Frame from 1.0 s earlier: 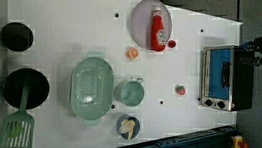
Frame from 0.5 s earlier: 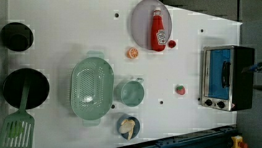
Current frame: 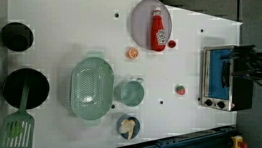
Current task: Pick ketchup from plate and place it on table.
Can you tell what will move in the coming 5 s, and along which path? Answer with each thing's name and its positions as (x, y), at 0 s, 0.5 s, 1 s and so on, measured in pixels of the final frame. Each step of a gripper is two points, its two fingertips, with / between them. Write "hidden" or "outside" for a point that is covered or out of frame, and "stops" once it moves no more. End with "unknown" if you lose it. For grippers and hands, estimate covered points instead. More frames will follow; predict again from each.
red ketchup bottle: (158, 31) (158, 31) (158, 31) (158, 31) (159, 30) (158, 28) (157, 26) (178, 26) (206, 27) (234, 28) (215, 50)
black robot gripper: (220, 58)/(231, 74) (186, 59)/(200, 69) (177, 47)/(192, 52) (166, 33)/(181, 36) (152, 35)/(165, 37) (151, 32)/(162, 35) (151, 30)/(160, 32) (170, 30)/(179, 33) (196, 31)/(205, 34) (221, 32)/(230, 35) (204, 54)/(213, 56)

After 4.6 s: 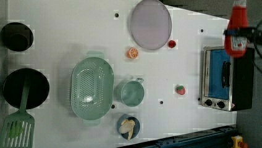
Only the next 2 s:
red ketchup bottle: (237, 28) (212, 53) (188, 76) (180, 76) (171, 77)
black robot gripper: (224, 32)/(233, 36) (201, 57)/(210, 59) (180, 79)/(189, 79) (184, 74)/(195, 77) (187, 69)/(200, 74)

